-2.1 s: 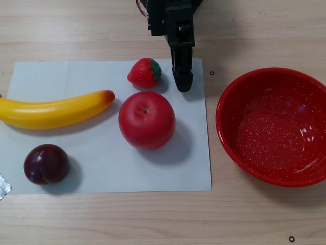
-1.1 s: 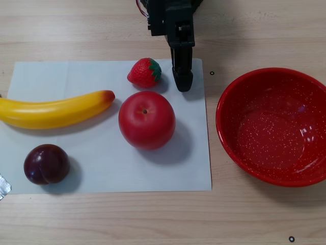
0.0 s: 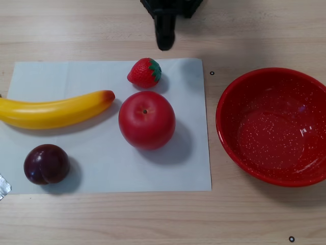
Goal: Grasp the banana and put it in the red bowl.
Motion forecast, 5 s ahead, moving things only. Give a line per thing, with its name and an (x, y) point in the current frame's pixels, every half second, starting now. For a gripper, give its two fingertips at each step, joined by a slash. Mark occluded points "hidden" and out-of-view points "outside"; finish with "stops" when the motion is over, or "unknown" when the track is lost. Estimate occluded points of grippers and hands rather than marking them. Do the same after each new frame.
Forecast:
yellow banana: (52, 112) (52, 112) (52, 112) (52, 112) (52, 112) (52, 113) (52, 113) (51, 113) (49, 98) (40, 66) (50, 66)
black robot gripper: (165, 48)/(165, 46) (124, 50)/(125, 46) (81, 65)/(83, 59) (47, 87)/(52, 74) (51, 118)/(59, 77) (52, 132)/(60, 84) (54, 135)/(59, 92) (56, 138)/(58, 101) (53, 123)/(56, 85) (40, 94)/(46, 55) (58, 94)/(58, 55)

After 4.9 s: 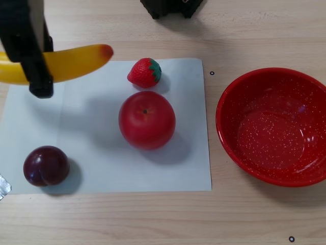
yellow banana: (41, 67) (87, 60) (198, 62) (271, 69) (279, 114) (287, 112) stops
black robot gripper: (43, 95)/(48, 56) (118, 87)/(98, 52) (248, 74)/(200, 46) (325, 66)/(272, 47) (325, 94)/(275, 73) (311, 87)/(274, 71) (273, 55)/(253, 48) (242, 58)/(228, 53) (213, 70)/(202, 65) (189, 81)/(182, 76) (188, 85)/(182, 81)

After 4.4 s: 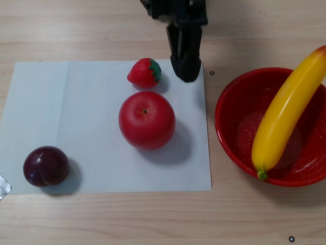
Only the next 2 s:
black robot gripper: (190, 80)/(182, 75) (188, 84)/(182, 80) (187, 89)/(183, 85) stops

